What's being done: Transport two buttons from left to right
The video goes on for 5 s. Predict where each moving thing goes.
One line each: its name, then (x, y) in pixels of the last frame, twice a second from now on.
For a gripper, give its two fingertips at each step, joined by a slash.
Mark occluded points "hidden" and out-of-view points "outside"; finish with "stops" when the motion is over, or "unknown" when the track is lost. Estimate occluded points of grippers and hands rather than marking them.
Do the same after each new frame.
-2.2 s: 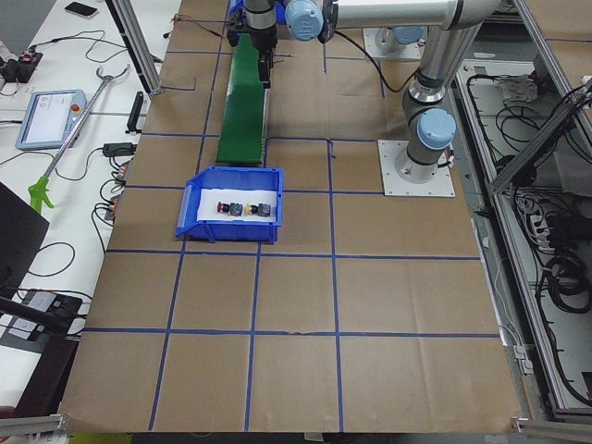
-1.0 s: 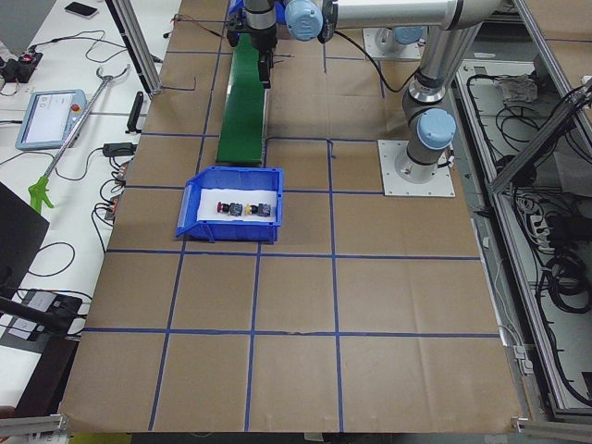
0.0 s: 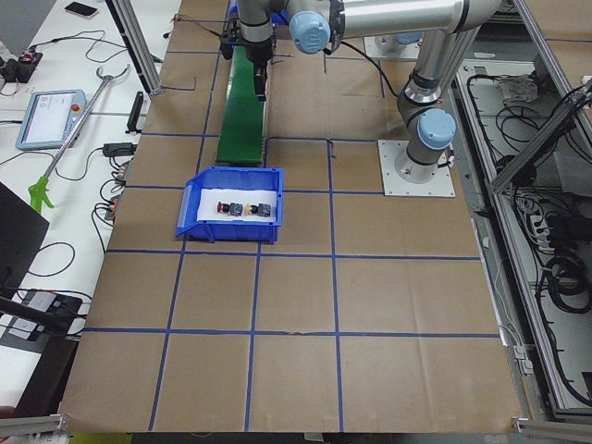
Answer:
yellow-capped push button: (258, 210) (258, 210) (258, 210) (258, 210) (258, 210) (258, 209) (255, 205) (252, 201) (248, 191) (242, 162) (235, 133)
robot's left gripper: (261, 115)/(262, 93) (262, 149)/(263, 125) (254, 182)/(257, 156) (249, 201)/(252, 177) (252, 211)/(256, 188) (256, 218)/(260, 196) (257, 219)/(260, 199) (254, 214)/(256, 205) (246, 199)/(248, 188) (237, 172)/(240, 162) (233, 133)/(236, 124)

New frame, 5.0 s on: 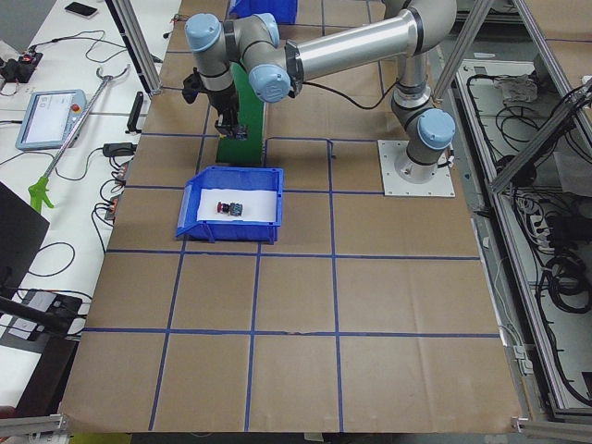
yellow-capped push button: (235, 131) (241, 109) (243, 109) (244, 114) (246, 118) (246, 115) (246, 111) (247, 108) (247, 102) (248, 96) (248, 92)
robot's left gripper: (233, 131)/(236, 122) (242, 112)/(244, 104) (247, 126)/(248, 118) (243, 126)/(245, 116) (234, 113)/(238, 95) (230, 102)/(234, 83) (224, 129)/(228, 108) (227, 178)/(231, 153) (224, 197)/(228, 173) (226, 211)/(230, 188) (229, 218)/(233, 196)

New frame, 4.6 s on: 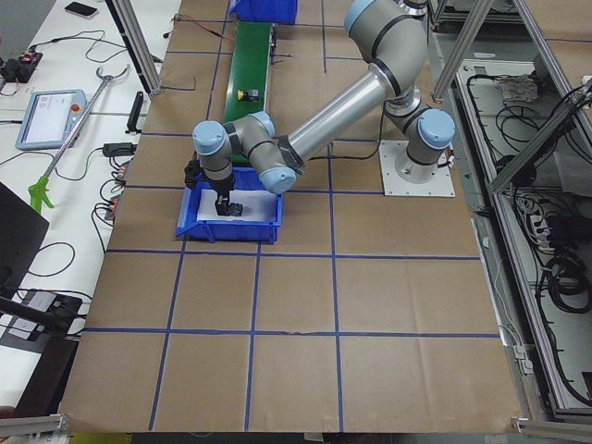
yellow-capped push button: (248, 95) (248, 91) (249, 87) (249, 84) (250, 81) hidden hidden hidden hidden hidden hidden
red-capped push button: (229, 209) (229, 209) (228, 209) (226, 203) (225, 179) (229, 135) (234, 119) (240, 126) stops
robot's left gripper: (227, 213)/(231, 190) (230, 218)/(233, 196) (229, 215)/(231, 204) (224, 208)/(226, 198) (229, 183)/(231, 172) (231, 143)/(232, 133) (239, 115)/(238, 107) (244, 128)/(243, 121) (244, 138)/(242, 130) (241, 137)/(239, 124) (242, 119)/(240, 100)
robot's right gripper: outside outside outside outside outside outside (280, 1)/outside (266, 11)/outside (260, 12)/(262, 1) stops

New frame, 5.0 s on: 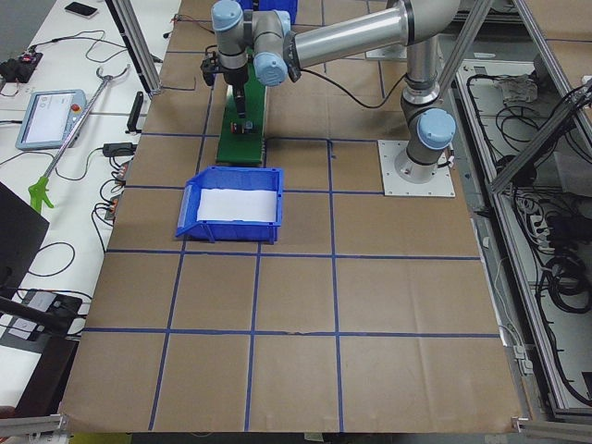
yellow-capped push button: hidden hidden (253, 52) (253, 49) (253, 46) (253, 39) (253, 34) hidden hidden hidden hidden
red-capped push button: (242, 128) (243, 124) (243, 120) (244, 117) (244, 113) (244, 109) (244, 104) (245, 100) (246, 95) (246, 91) (247, 87)
robot's left gripper: (243, 118)/(240, 99) (265, 90)/(266, 71) (279, 86)/(281, 67) stops
robot's right gripper: (257, 13)/(259, 2) (248, 26)/(250, 15) (249, 37)/(251, 27) (255, 45)/(257, 34) (256, 54)/(258, 43) (254, 48)/(254, 42) (254, 17)/(255, 11) outside outside outside (278, 6)/(278, 1)

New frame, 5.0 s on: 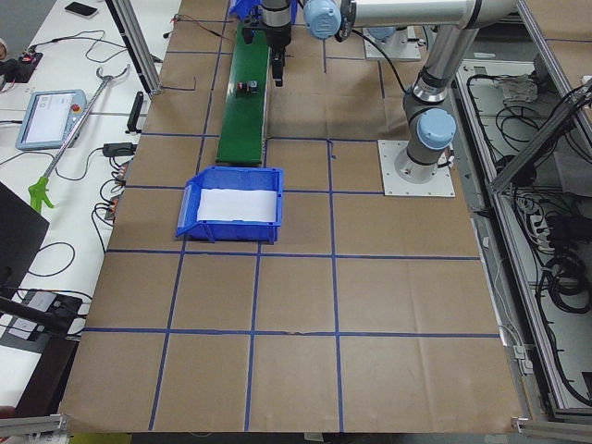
red-capped push button: (247, 87) (247, 83) (248, 79) (248, 75) (248, 71) (249, 67) (249, 63) (250, 60) (250, 56) (250, 53) (251, 49)
robot's right gripper: (278, 6)/(278, 1) (277, 6)/outside outside outside outside outside (256, 10)/outside (255, 24)/(256, 10) (250, 39)/(252, 26) (250, 49)/(251, 37) (253, 57)/(255, 45)

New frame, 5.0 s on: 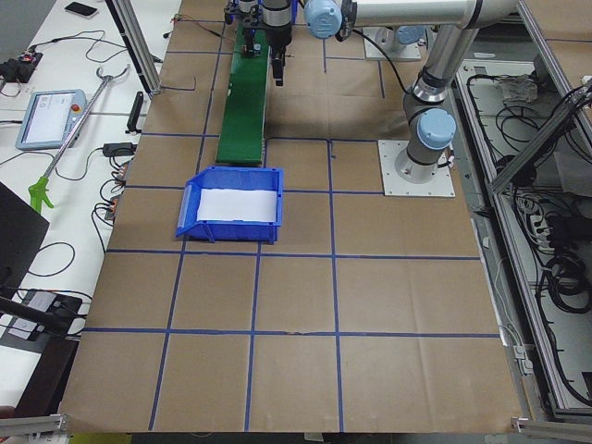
robot's right gripper: (253, 58)/(255, 45) (253, 54)/(254, 46) (248, 32)/(249, 26) outside outside outside outside (261, 6)/(261, 2) (260, 5)/outside outside outside

